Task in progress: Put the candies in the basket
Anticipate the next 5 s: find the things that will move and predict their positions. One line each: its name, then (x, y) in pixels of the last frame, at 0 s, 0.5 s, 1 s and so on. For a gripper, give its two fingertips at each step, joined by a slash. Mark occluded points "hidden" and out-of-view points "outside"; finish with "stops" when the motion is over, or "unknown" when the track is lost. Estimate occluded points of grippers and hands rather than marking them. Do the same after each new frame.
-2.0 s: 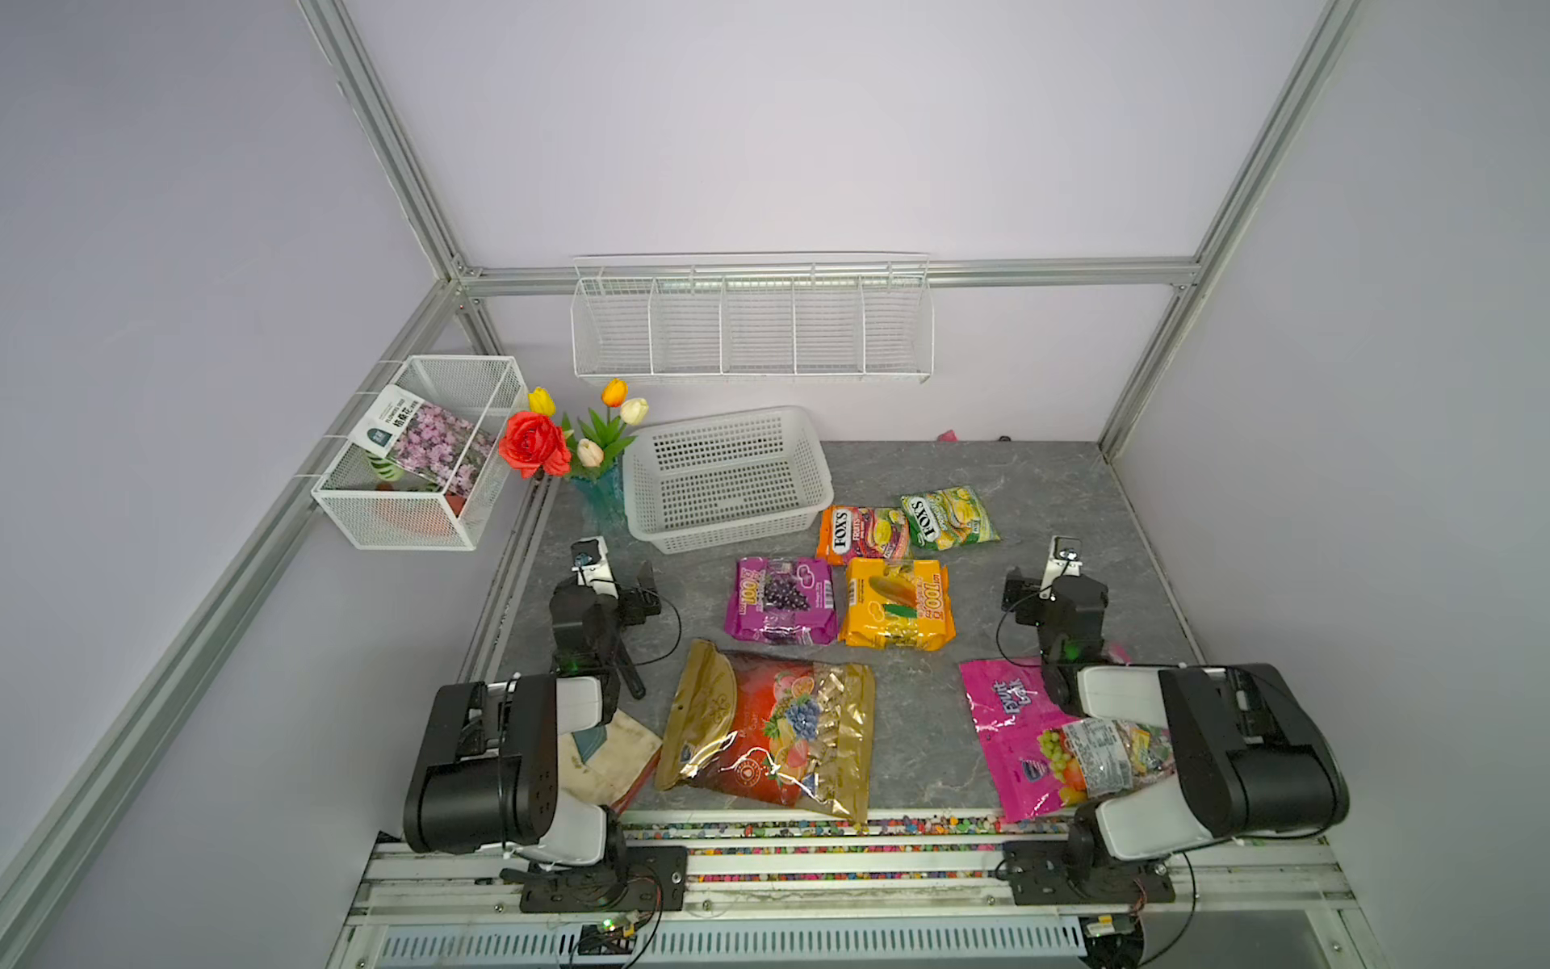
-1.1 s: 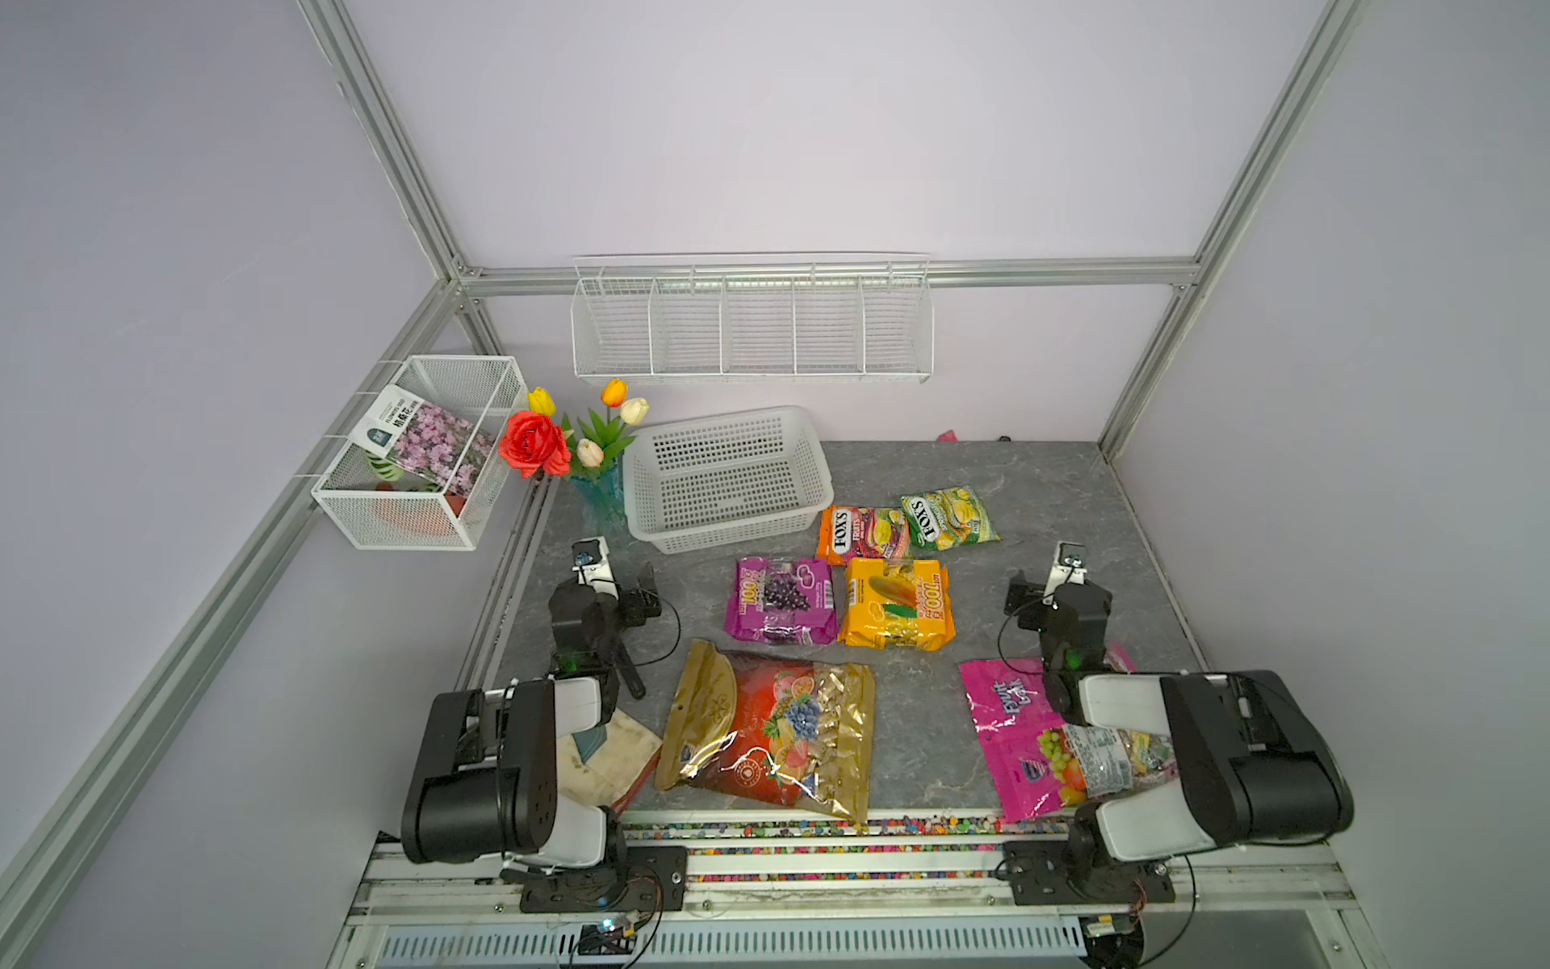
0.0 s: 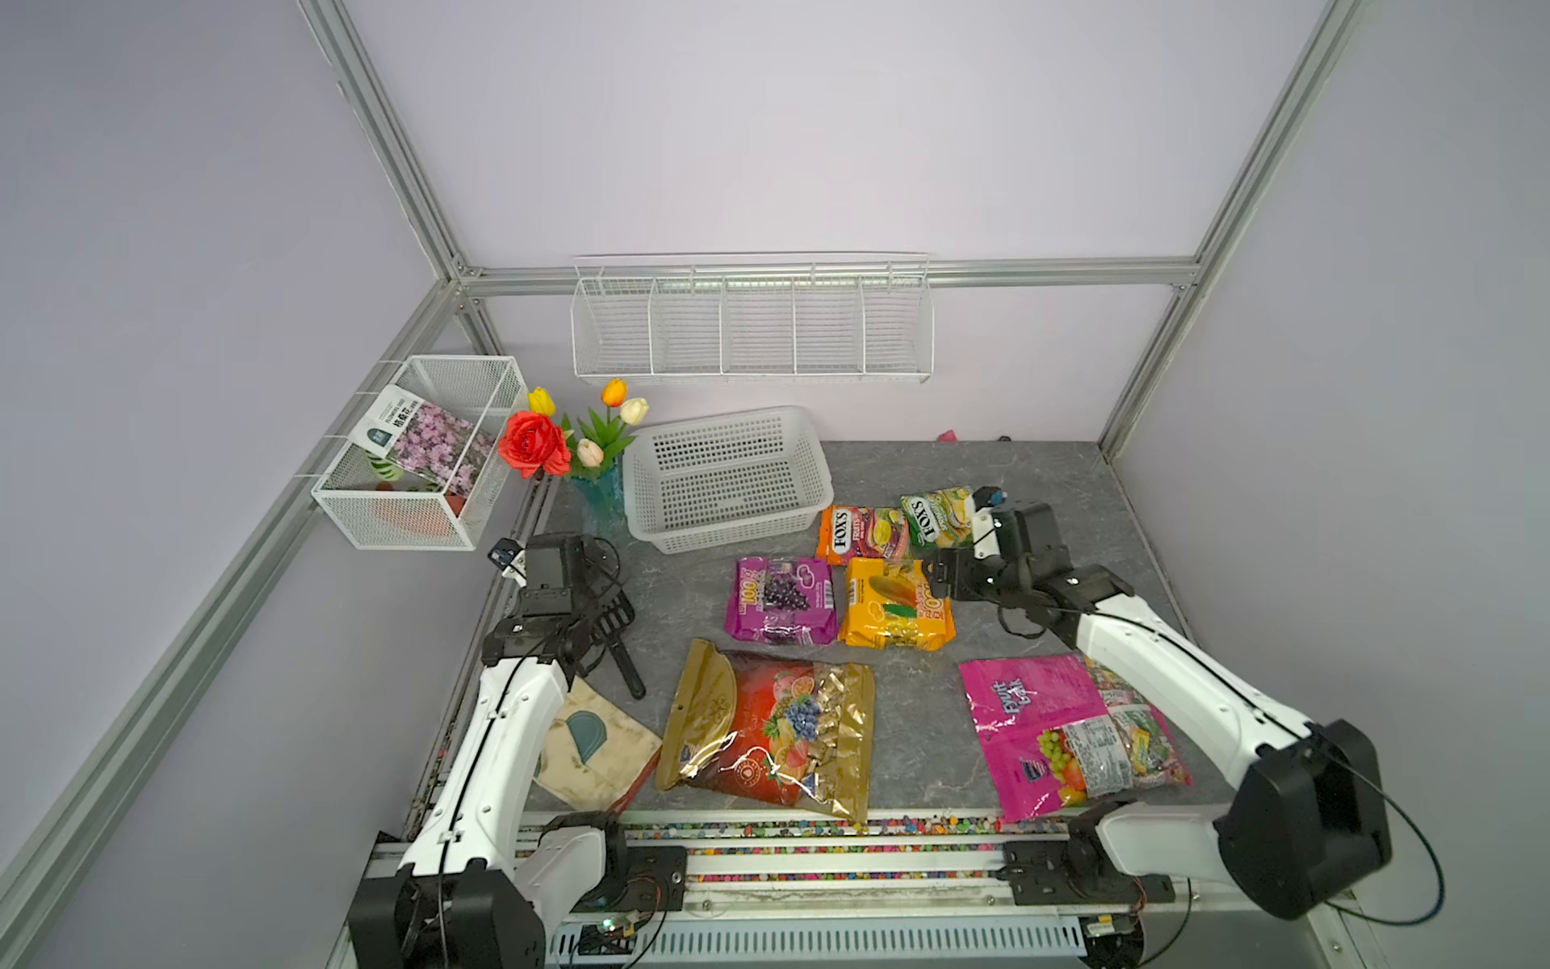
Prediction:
white plastic basket: (727, 477) (727, 477) (742, 481) (780, 490) (855, 499) stops
yellow candy bag: (899, 603) (899, 603) (899, 603) (901, 603) (901, 610) (901, 610) (901, 610) (899, 605) (891, 594) (899, 600) (932, 609)
orange Fox's candy bag: (862, 533) (862, 533) (877, 534) (913, 535) (974, 577) (983, 574) (976, 569) stops
green Fox's candy bag: (947, 518) (947, 518) (957, 518) (981, 516) (1024, 518) stops
robot's left gripper: (561, 614)/(605, 562) (584, 622)/(624, 575) (595, 623)/(633, 578) (598, 627)/(634, 582) (628, 618)/(663, 578) (708, 595)/(749, 574) (770, 588)/(811, 576) (772, 591)/(813, 579) (772, 591)/(813, 579) (756, 572)/(806, 558) (725, 518)/(782, 501)
robot's right gripper: (924, 565)/(974, 566) (827, 512)/(873, 511) (810, 479)/(847, 482) (865, 510)/(898, 510) (943, 542)/(982, 544) (952, 570)/(1001, 577) (926, 663)/(965, 658) (939, 648)/(965, 643) (927, 623)/(944, 618) (942, 606)/(944, 606) (975, 601)/(977, 600)

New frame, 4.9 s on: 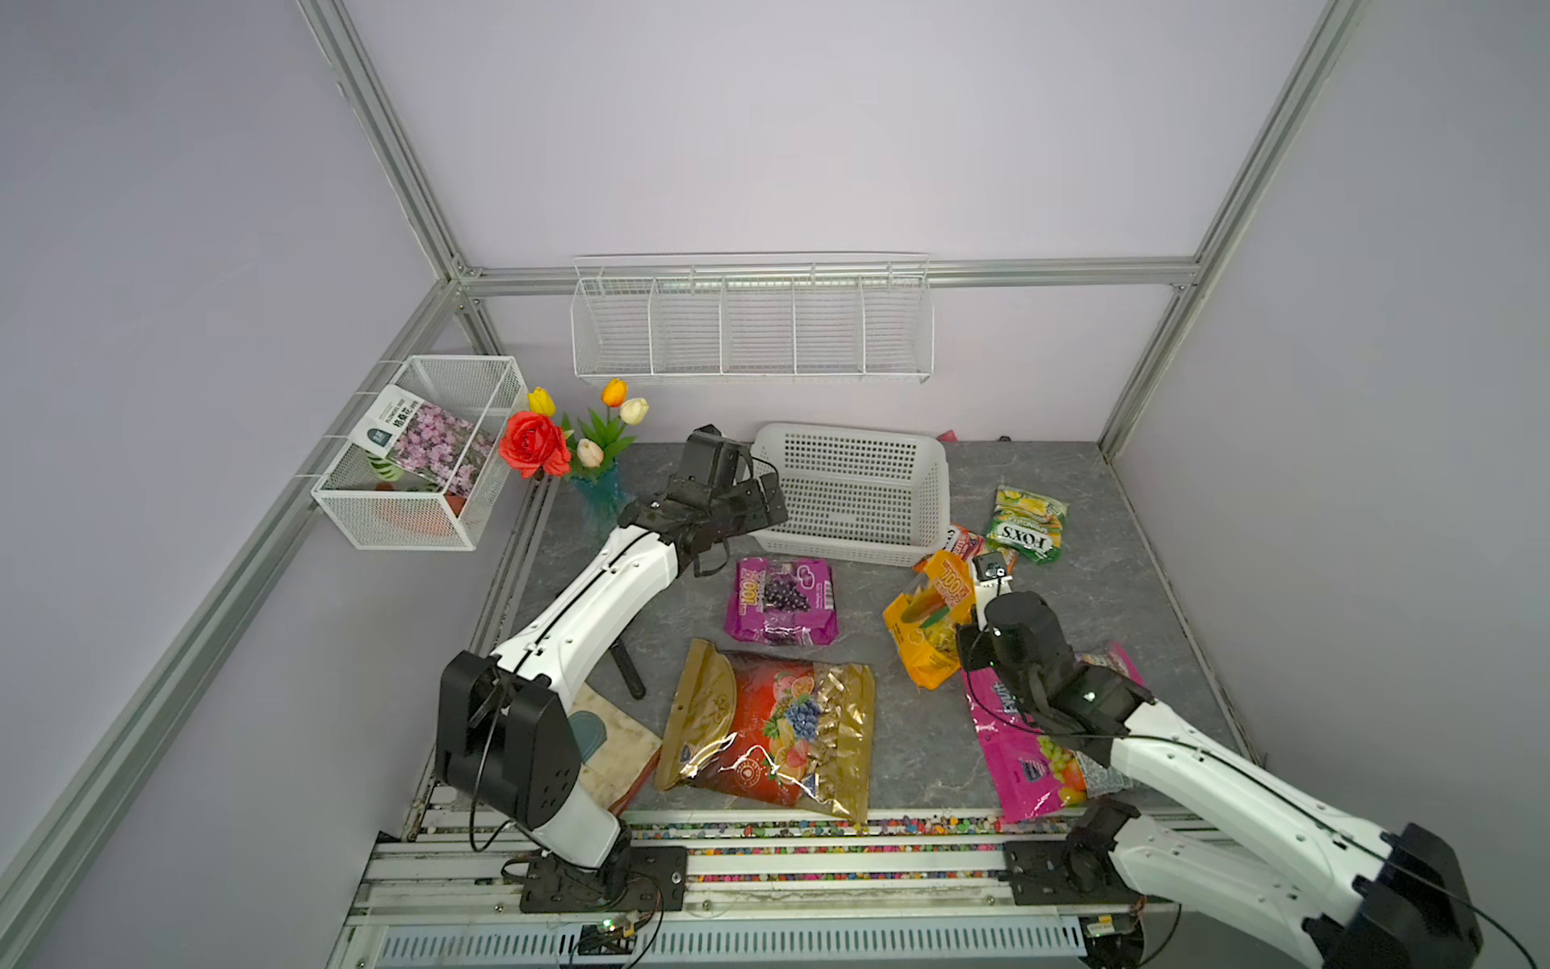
yellow candy bag: (932, 618) (932, 574) (896, 535) (891, 521) (896, 514) (893, 515) (876, 516) (858, 514) (831, 504) stops
robot's left gripper: (726, 515)/(783, 498) (731, 525)/(784, 509) (727, 514)/(774, 501) (744, 522)/(782, 513) (758, 525)/(790, 520) (780, 550)/(811, 545) (784, 561)/(810, 559) (780, 565)/(805, 564) (771, 566)/(804, 565) (758, 559)/(796, 556) (755, 560)/(793, 556)
robot's right gripper: (969, 604)/(971, 604) (970, 556)/(972, 555) (928, 514)/(930, 514) (934, 494)/(936, 495) (931, 484)/(933, 485) (920, 486)/(922, 487) (899, 496)/(901, 496) (880, 492)/(882, 492) (855, 471)/(856, 472) (843, 482)/(850, 486) (855, 491)/(880, 496)

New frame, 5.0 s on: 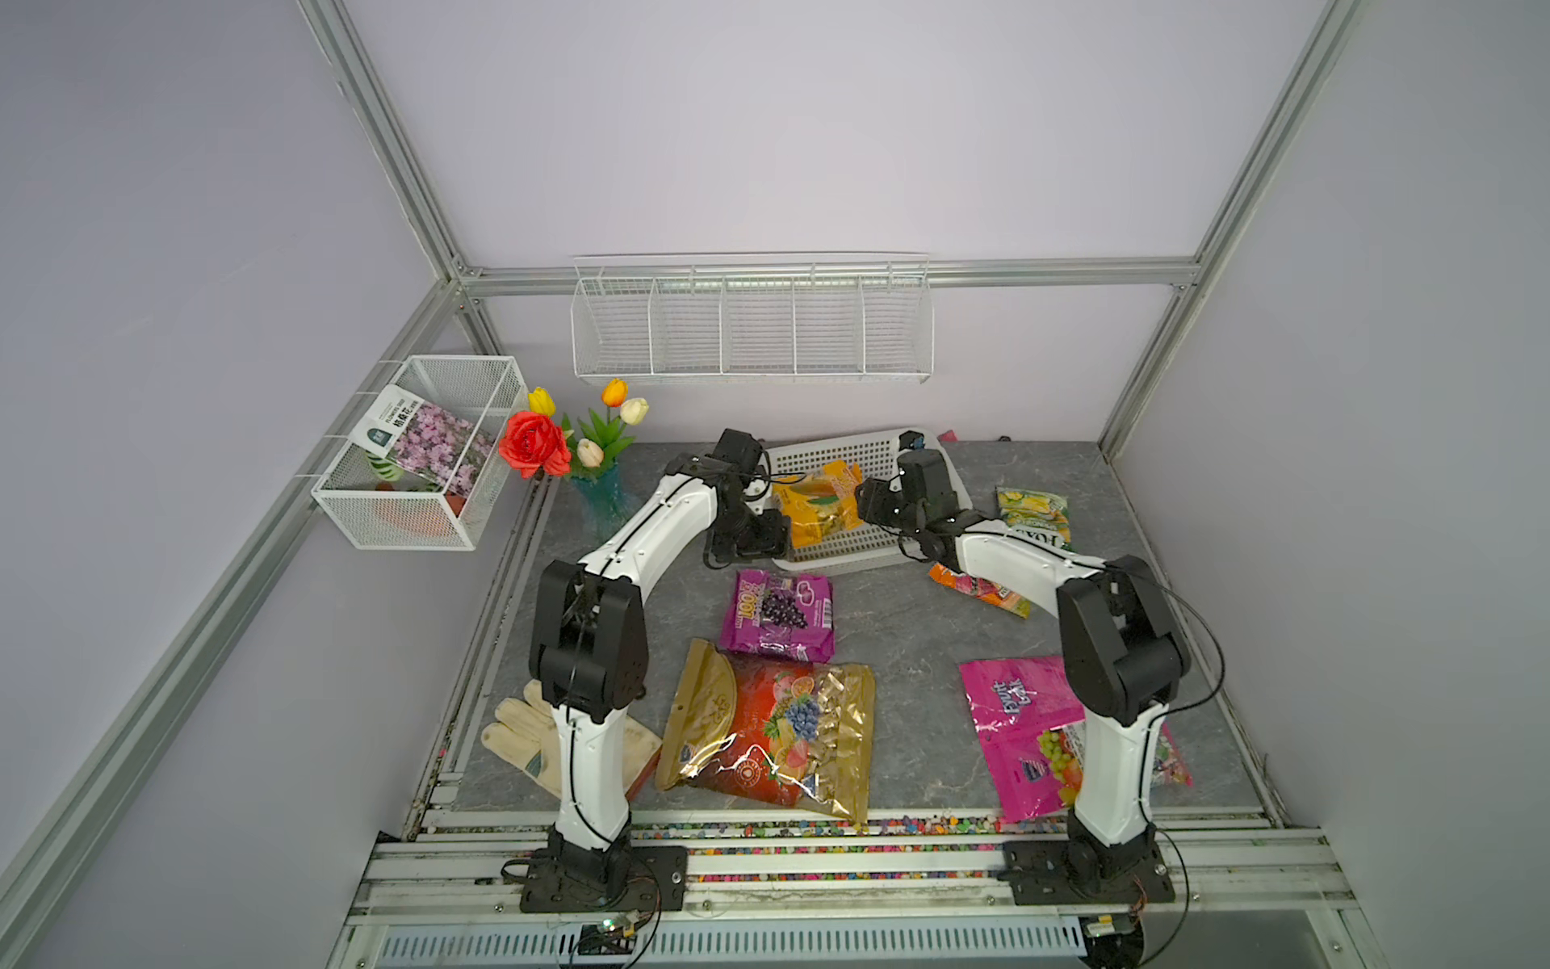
robot's left gripper: (755, 560)/(793, 556) (757, 551)/(796, 540) (762, 544)/(799, 530) (765, 550)/(799, 536) (767, 549)/(797, 537) (765, 550)/(795, 539) (764, 551)/(794, 539) (748, 545)/(787, 531) (725, 593)/(773, 574) (727, 606)/(769, 585) (717, 614)/(742, 604)
robot's right gripper: (855, 491)/(880, 496) (849, 485)/(883, 485) (847, 513)/(860, 516) (847, 504)/(849, 505) (847, 502)/(849, 503) (847, 496)/(848, 497) (819, 494)/(830, 501) (850, 482)/(870, 491) (854, 548)/(878, 546) (842, 638)/(866, 633) (829, 638)/(846, 638)

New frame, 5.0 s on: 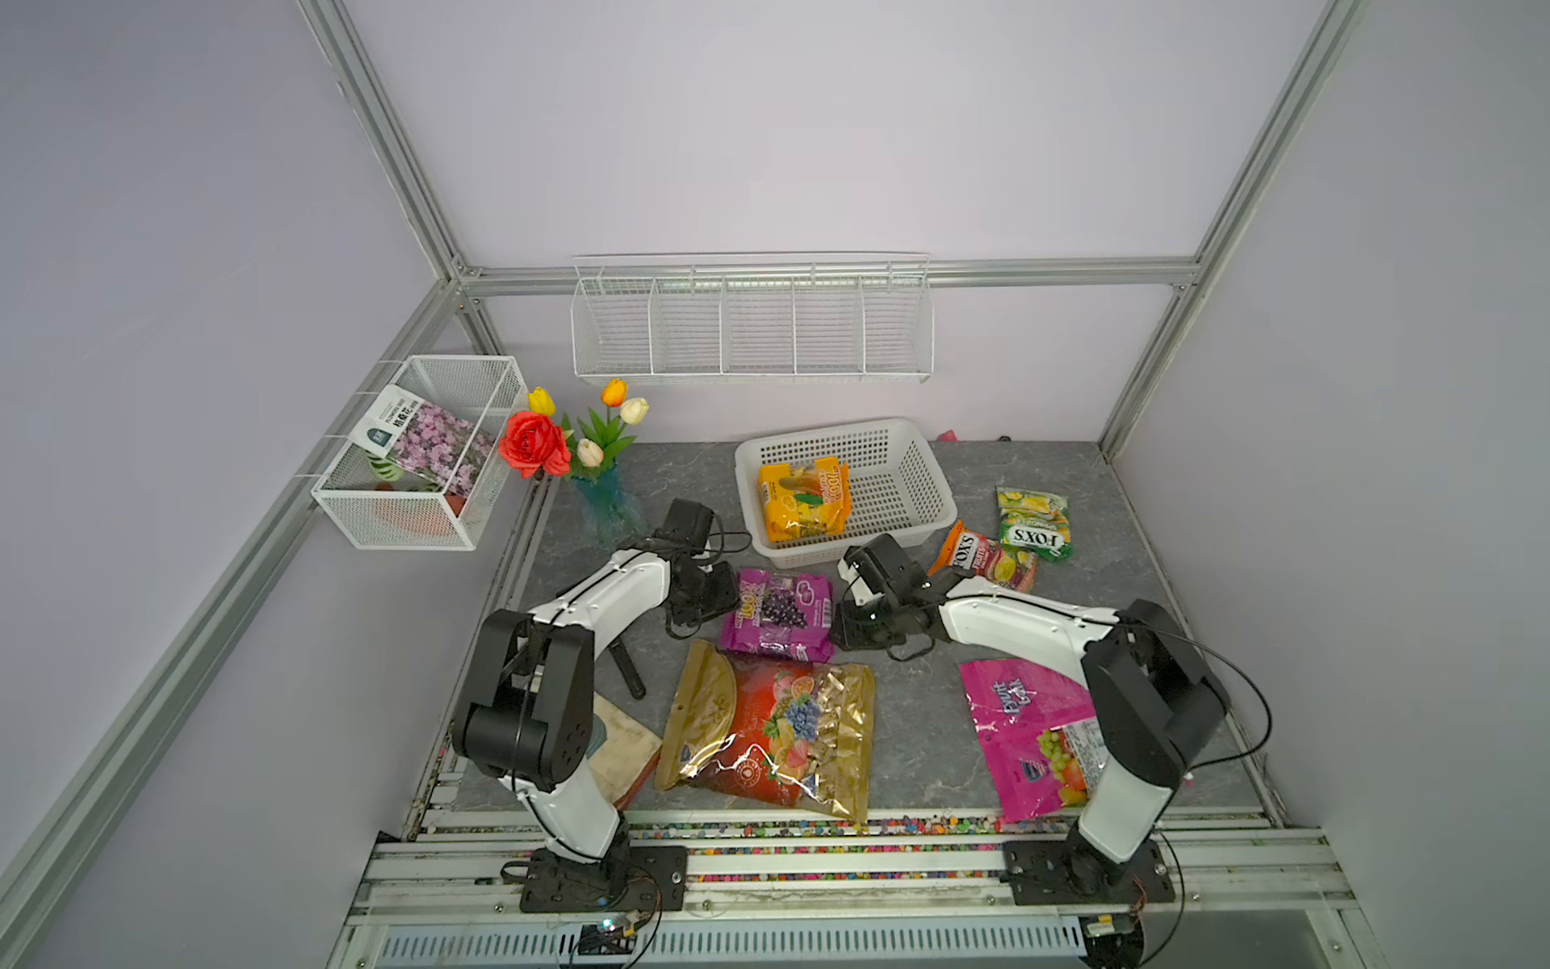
white plastic basket: (845, 492) (845, 492) (845, 492) (845, 492) (845, 492) (844, 492) (843, 492) (836, 521) (830, 550) (830, 563) (831, 564)
yellow candy bag: (804, 499) (804, 499) (804, 499) (804, 499) (804, 499) (805, 500) (806, 501) (810, 524) (804, 542) stops
purple candy bag: (777, 615) (780, 615) (798, 602) (831, 574) (864, 546) (883, 516) (886, 485) (866, 533) (875, 552) stops
robot's left gripper: (718, 613)/(741, 604) (733, 615)/(745, 610) (741, 614)/(742, 613) (777, 619)/(778, 618) (812, 580)/(813, 580) (846, 495)/(847, 494) (849, 490)/(850, 489) (826, 520)/(827, 520) (824, 561)/(825, 561) (865, 525)/(866, 525) (856, 540)/(857, 540)
robot's right gripper: (830, 638)/(846, 638) (830, 638)/(845, 638) (830, 641)/(831, 641) (855, 637)/(857, 637) (903, 614)/(904, 614) (949, 530)/(950, 530) (938, 495)/(939, 494) (925, 540)/(926, 541) (922, 608)/(924, 608) (937, 585)/(939, 585) (923, 596)/(925, 597)

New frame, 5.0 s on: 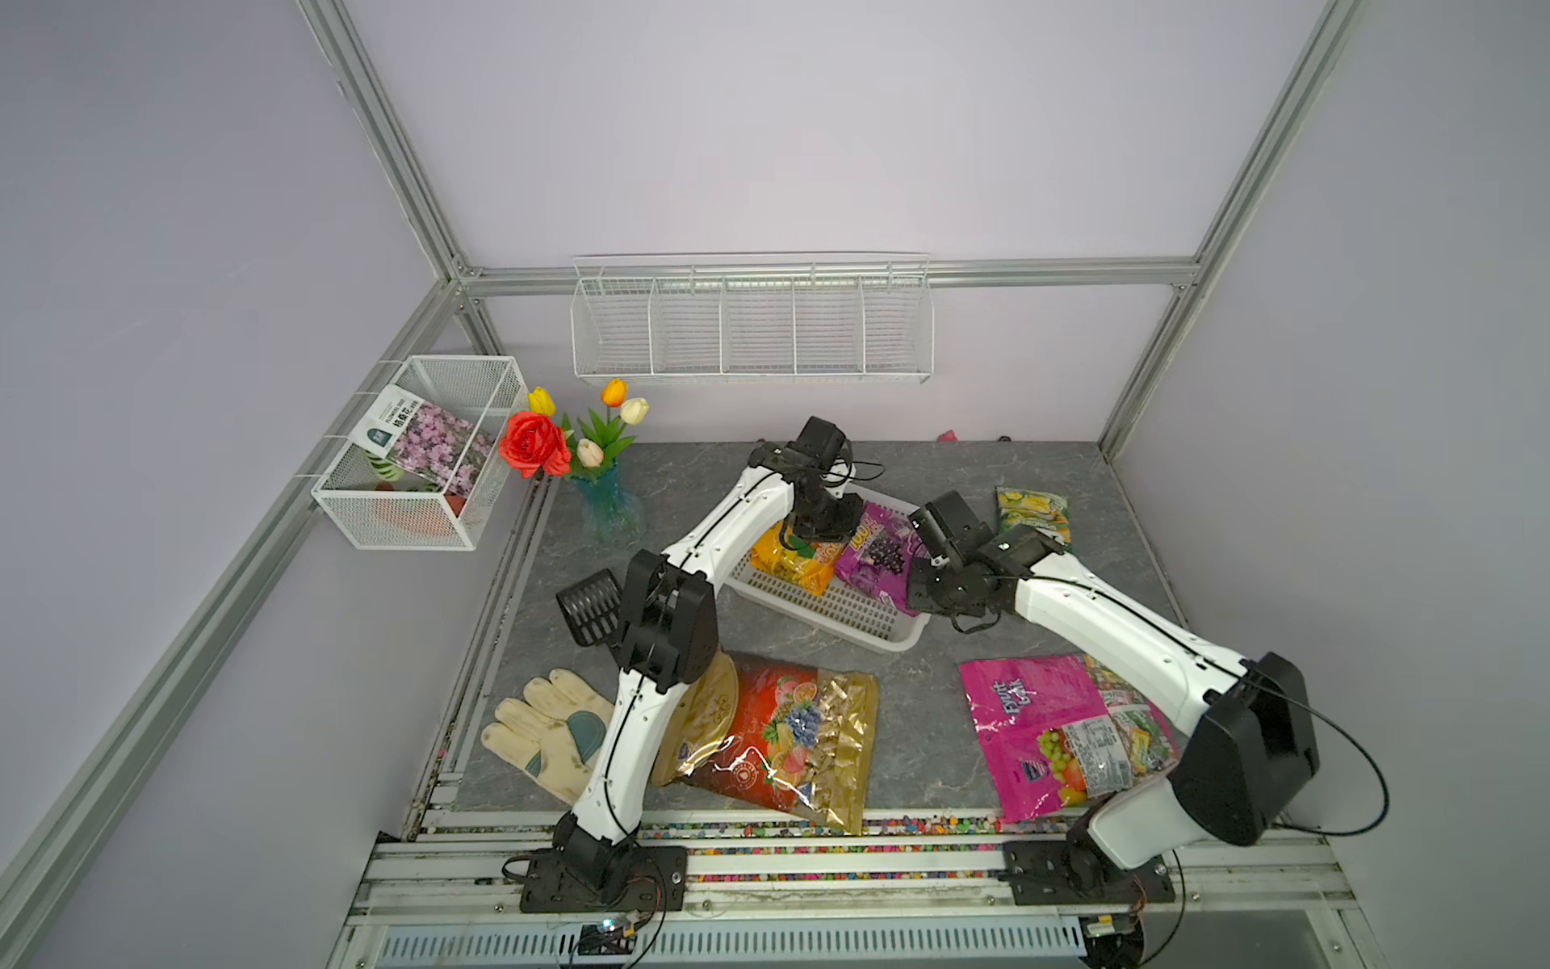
robot's left gripper: (857, 539)/(858, 539) (843, 541)/(855, 541) (830, 506)/(848, 505) (784, 546)/(804, 544) (735, 547)/(762, 540) (742, 567)/(767, 558) (744, 571)/(762, 564) (747, 573)/(761, 565) (767, 592)/(782, 583) (736, 578)/(758, 566) (730, 572)/(756, 563)
robot's right gripper: (924, 596)/(925, 596) (920, 590)/(925, 591) (927, 583)/(953, 585) (936, 570)/(946, 571) (930, 564)/(931, 564) (929, 540)/(930, 540) (923, 539)/(943, 541) (923, 565)/(927, 565) (932, 549)/(933, 549) (947, 530)/(968, 532) (953, 623)/(980, 624)

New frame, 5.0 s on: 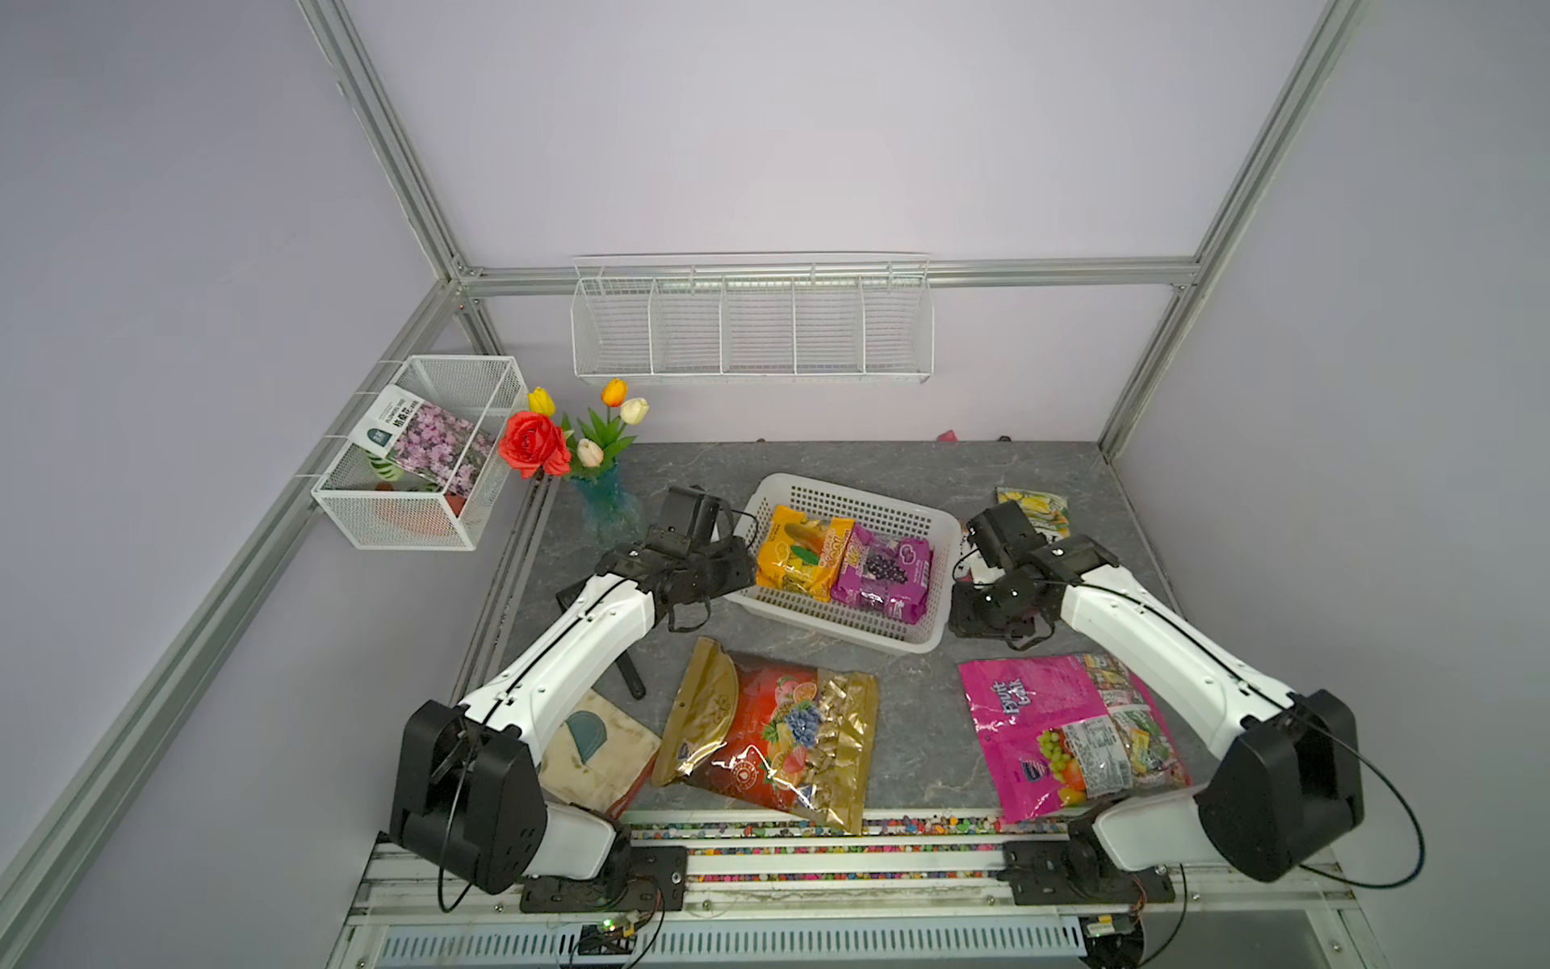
yellow candy bag: (804, 550) (802, 550) (778, 567) stops
purple candy bag: (884, 574) (884, 574) (863, 563) stops
orange Fox's candy bag: (993, 577) (988, 577) (988, 577) (985, 573) (983, 569) (985, 571) (988, 574) (988, 572) (988, 570) (949, 566) (892, 562)
robot's right gripper: (951, 625)/(978, 627) (931, 613)/(953, 617) (925, 591)/(936, 591) (928, 562)/(949, 562) (1009, 578)/(1036, 587) (948, 527)/(974, 533) (942, 529)/(967, 532) (951, 534)/(958, 534) (959, 526)/(961, 526) (991, 508)/(992, 508) (938, 490)/(939, 490)

